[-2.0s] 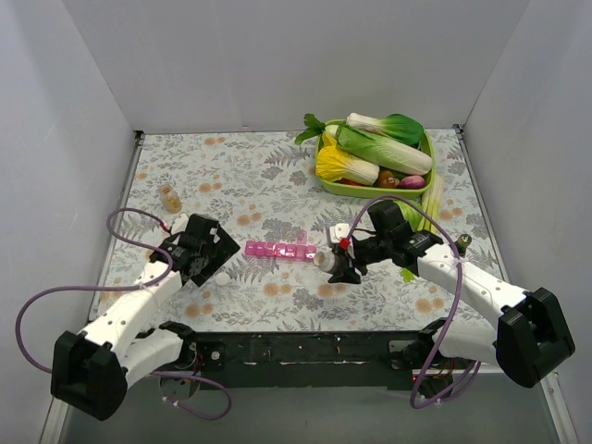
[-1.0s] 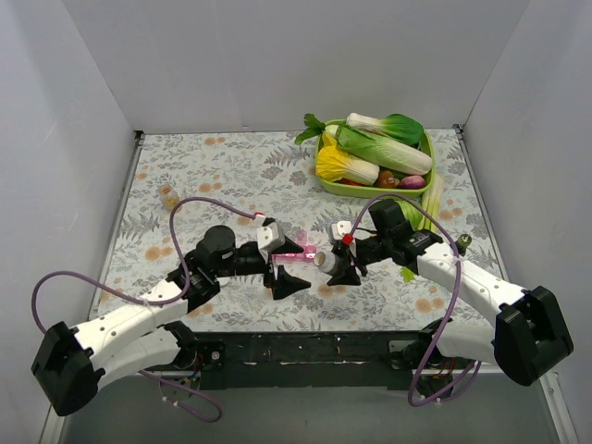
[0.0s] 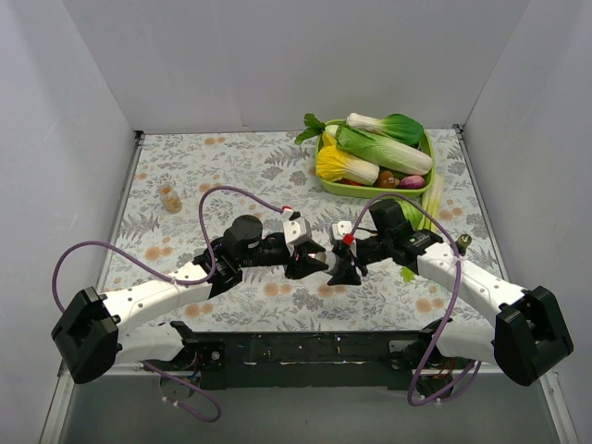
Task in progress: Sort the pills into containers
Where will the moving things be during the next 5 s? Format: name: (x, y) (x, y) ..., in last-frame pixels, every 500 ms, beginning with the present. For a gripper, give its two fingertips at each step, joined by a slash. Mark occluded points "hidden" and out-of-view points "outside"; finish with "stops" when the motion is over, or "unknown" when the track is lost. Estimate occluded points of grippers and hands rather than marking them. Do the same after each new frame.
white pill bottle: (330, 263) (329, 263) (328, 263) (327, 260) (366, 191) (366, 143) (371, 175) (348, 217) (325, 245) (322, 243) (319, 242)
robot's left gripper: (326, 253)/(329, 265) (317, 256)/(322, 267) (317, 250)/(322, 260) (318, 249)/(324, 258) (271, 211)/(294, 238) (239, 225)/(266, 245) (244, 230)/(271, 250) (245, 231)/(274, 253) (228, 230)/(261, 242) (211, 228)/(242, 227) (213, 228)/(244, 228)
robot's right gripper: (326, 282)/(323, 264) (326, 284)/(322, 260) (325, 282)/(320, 259) (324, 278)/(320, 260) (355, 210)/(361, 194) (353, 158)/(358, 138) (364, 186)/(363, 165) (336, 220)/(340, 202) (328, 262)/(327, 244) (328, 255)/(328, 237) (327, 257)/(328, 240)

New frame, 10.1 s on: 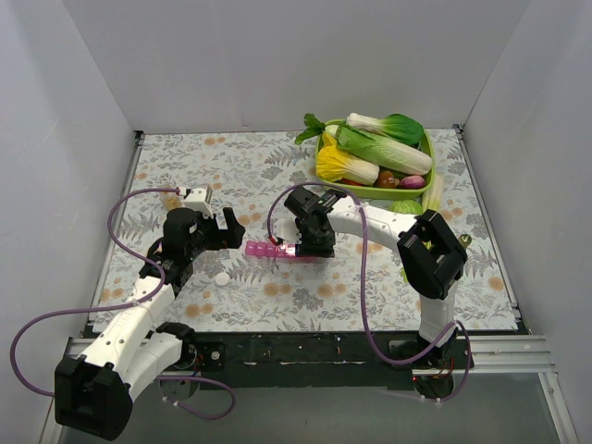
robot's right gripper: (326, 257)/(325, 239) (326, 257)/(325, 239) (325, 256)/(324, 239) (326, 257)/(324, 239) (327, 256)/(325, 239) (327, 256)/(325, 238) (327, 255)/(325, 237) (327, 255)/(325, 238) (327, 255)/(325, 238) (326, 252)/(326, 234) (319, 247)/(319, 228)

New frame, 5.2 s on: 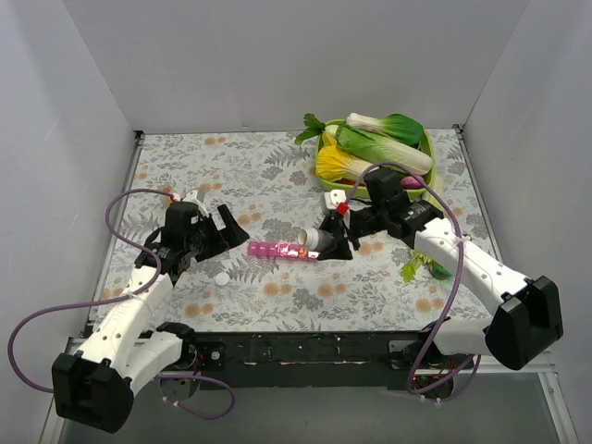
white pill bottle: (317, 240) (323, 257) (324, 258) (325, 259) (327, 261) (325, 254) stops
white bottle cap: (222, 278) (222, 278) hidden hidden hidden (302, 248) stops
robot's left gripper: (221, 247)/(248, 234) (212, 278)/(235, 263) (213, 284)/(232, 273) (215, 285)/(227, 279) (270, 260)/(279, 259) (299, 254)/(304, 253) (305, 255)/(310, 253) (304, 255)/(309, 252) (298, 252)/(303, 249) (301, 257)/(305, 254) (302, 257)/(307, 254)
robot's right gripper: (316, 257)/(313, 237) (320, 275)/(312, 255) (321, 276)/(313, 255) (322, 276)/(315, 256) (323, 276)/(317, 256) (322, 269)/(319, 249) stops

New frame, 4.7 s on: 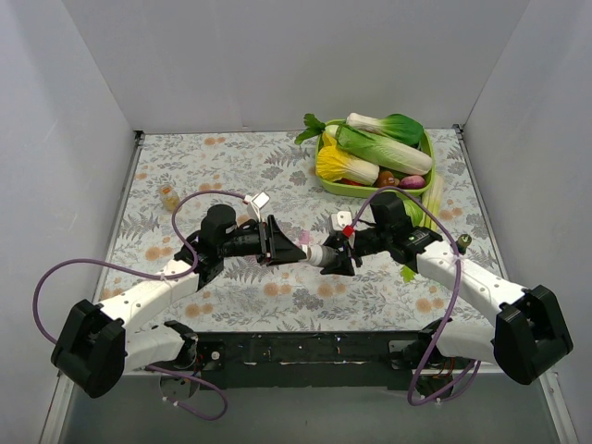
robot's left gripper: (302, 259)/(306, 255) (302, 256)/(307, 252) (301, 252)/(308, 248) (302, 252)/(309, 249) (303, 254)/(310, 251) (301, 258)/(309, 256) (301, 260)/(307, 261) (292, 255)/(308, 259) (286, 249)/(302, 254) (288, 242)/(303, 230) (297, 244)/(308, 235)
robot's right gripper: (319, 271)/(317, 252) (317, 269)/(316, 249) (316, 266)/(316, 247) (317, 268)/(317, 249) (317, 270)/(317, 251) (315, 277)/(314, 260) (313, 283)/(310, 270) (310, 282)/(305, 269) (310, 277)/(305, 261) (313, 265)/(313, 246) (313, 264)/(313, 245)

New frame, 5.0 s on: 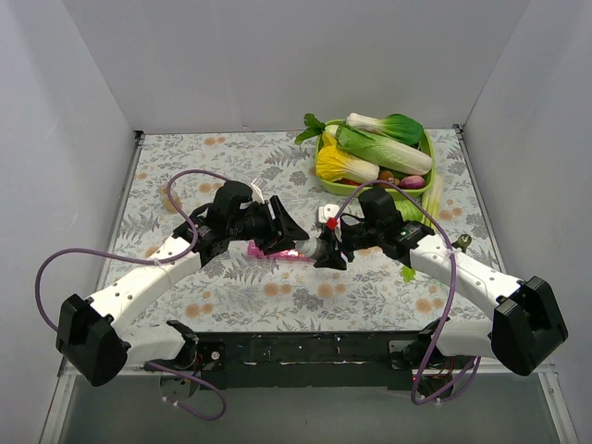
white pill bottle: (314, 249) (315, 258) (312, 264) (312, 266) (312, 245) (310, 249) (310, 251) (311, 263) (309, 270) (309, 268) (310, 263)
white bottle cap: (302, 246) (304, 254) (303, 258) (302, 259) (302, 241) (299, 246) (299, 248) (302, 259) (300, 265) (299, 262) (300, 258)
robot's left gripper: (297, 245)/(308, 236) (300, 249)/(309, 245) (304, 251)/(312, 256) (282, 218)/(298, 221) (277, 237)/(290, 221) (291, 246)/(303, 234) (295, 248)/(305, 241) (298, 254)/(306, 254) (292, 248)/(305, 270) (277, 244)/(297, 250) (287, 256)/(306, 246)
robot's right gripper: (313, 264)/(313, 245) (313, 272)/(312, 254) (309, 287)/(303, 274) (309, 286)/(303, 271) (311, 261)/(311, 241) (310, 263)/(311, 243) (310, 265)/(310, 245) (309, 276)/(308, 258) (306, 291)/(300, 276) (308, 284)/(305, 267) (310, 275)/(308, 256)

